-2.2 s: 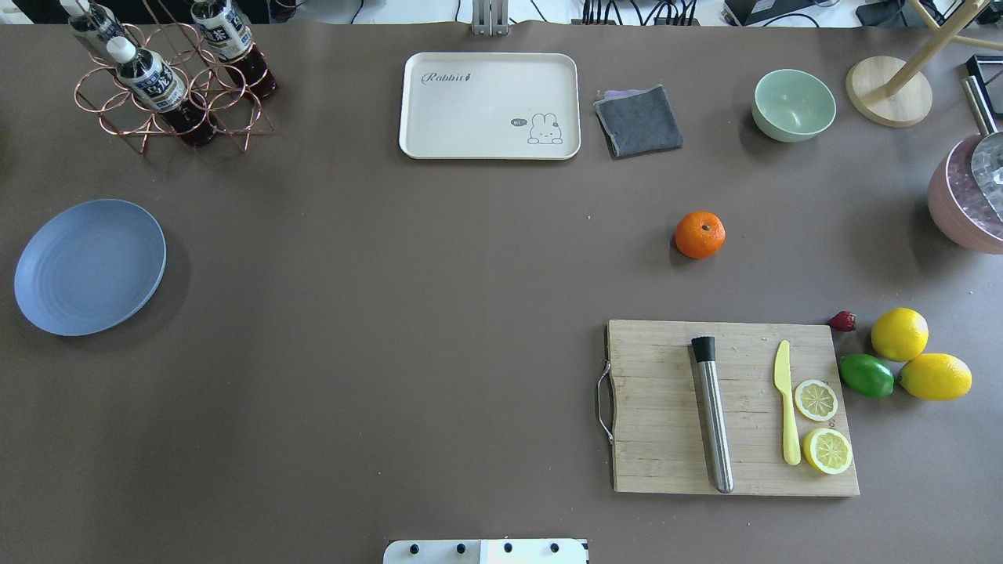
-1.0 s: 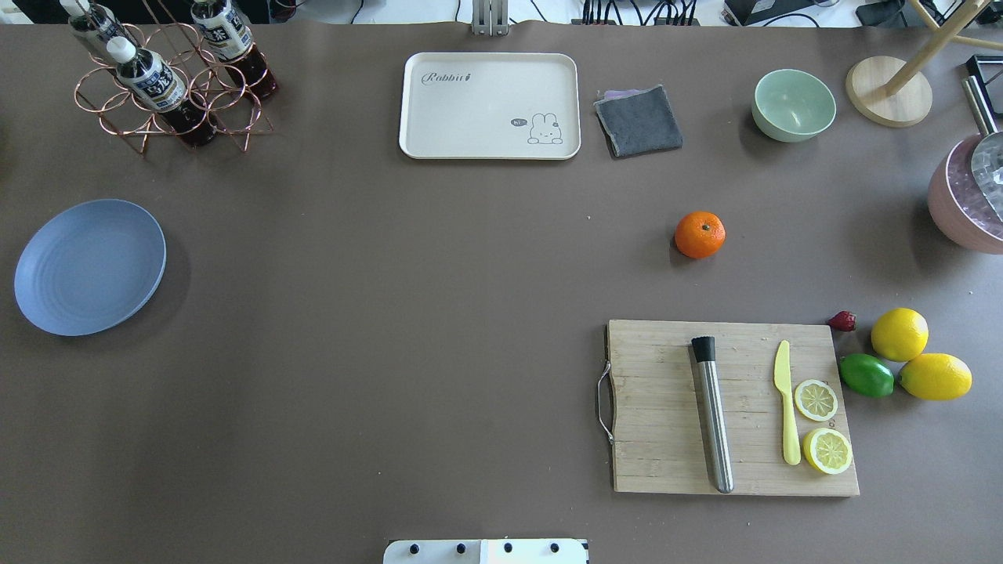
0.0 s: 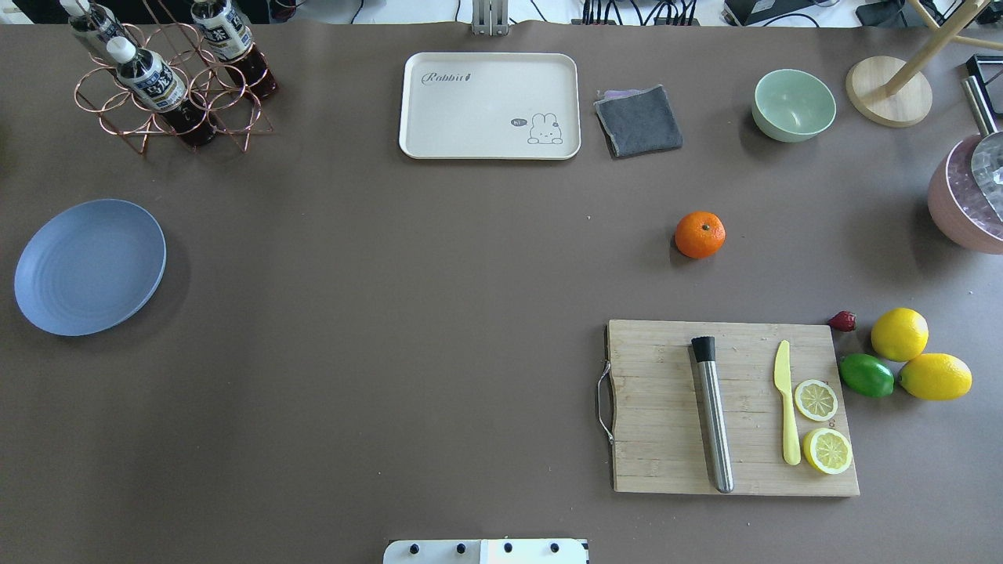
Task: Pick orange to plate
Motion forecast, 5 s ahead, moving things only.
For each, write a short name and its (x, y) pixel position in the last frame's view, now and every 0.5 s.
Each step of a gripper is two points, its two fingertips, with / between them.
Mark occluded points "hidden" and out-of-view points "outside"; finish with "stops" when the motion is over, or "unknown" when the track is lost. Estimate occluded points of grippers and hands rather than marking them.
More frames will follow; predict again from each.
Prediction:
robot's left gripper: outside outside outside outside outside outside outside/(19, 227) outside/(33, 242) (12, 256)/(53, 271) (32, 270)/(43, 274) (51, 271)/(55, 272)
robot's right gripper: outside outside outside outside outside (890, 170)/(951, 180) (781, 186)/(842, 196) (733, 195)/(792, 203) (718, 188)/(778, 196) stops

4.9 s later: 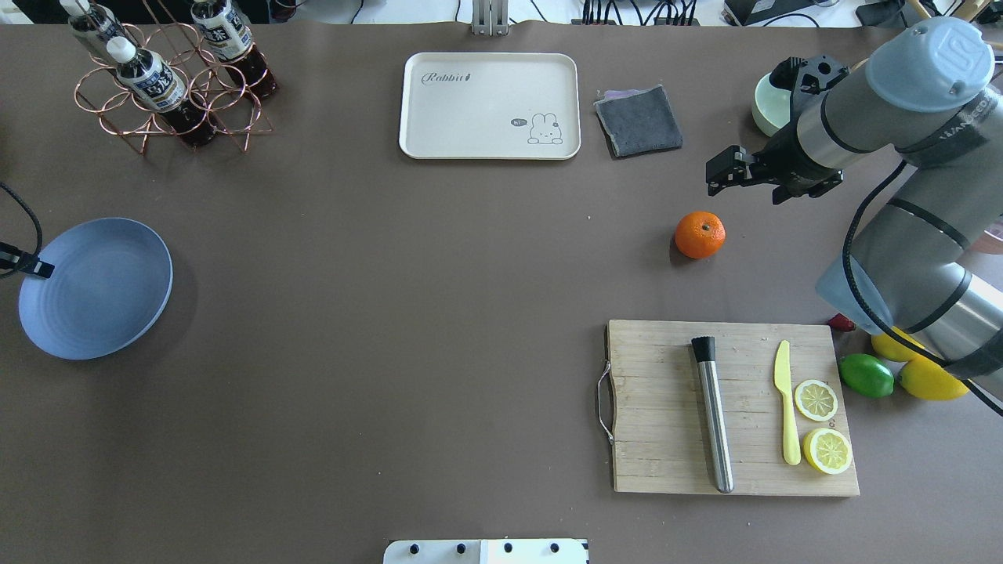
blue plate: (96, 288) (149, 245) (248, 229) (352, 215) (403, 241) (453, 268) (493, 293) (504, 312) (508, 319) (500, 305) (494, 293)
orange: (699, 235) (699, 235) (699, 235) (699, 235) (699, 235) (699, 235) (700, 231) (704, 214) (705, 202) (700, 197) (685, 197)
robot's left gripper: (47, 273)/(51, 274) (80, 236)/(82, 236) (182, 208)/(184, 208) (280, 218)/(282, 217) (371, 253)/(374, 253) (411, 281)/(414, 281) (417, 291)/(420, 291) (431, 320)/(433, 320) (438, 313)/(440, 312) (422, 296)/(429, 295) (398, 278)/(443, 272)
robot's right gripper: (712, 193)/(771, 200) (715, 198)/(774, 204) (720, 202)/(777, 209) (690, 196)/(746, 201) (675, 212)/(730, 215) (675, 223)/(730, 226) (676, 230)/(725, 232) (679, 213)/(723, 216) (682, 196)/(727, 200) (681, 192)/(725, 197) (665, 187)/(710, 192)

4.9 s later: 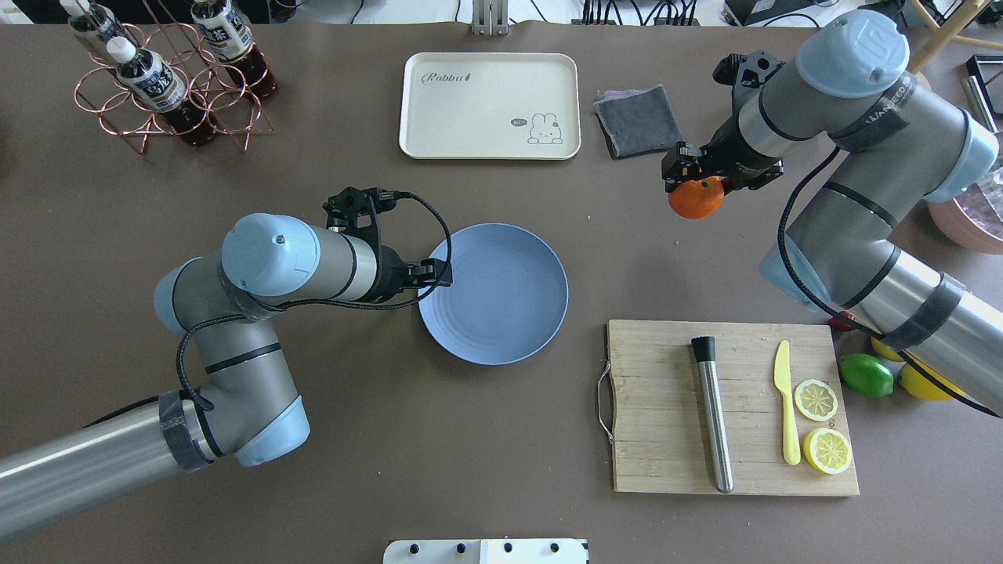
orange: (696, 193) (630, 221) (565, 250) (520, 273) (498, 289) stops
robot's left gripper: (403, 286)/(444, 280) (337, 207)/(393, 208) (225, 133)/(287, 149) (132, 92)/(197, 110) (106, 85)/(173, 102) (100, 80)/(167, 97) (98, 80)/(165, 97) (80, 104)/(147, 120) (42, 123)/(107, 141) outside outside
robot's right gripper: (669, 187)/(714, 192) (617, 197)/(663, 204) (542, 231)/(589, 238) (485, 270)/(532, 274) (477, 283)/(521, 286) (464, 275)/(521, 281) (466, 224)/(528, 235) (596, 174)/(661, 186) (788, 150)/(855, 152) outside outside

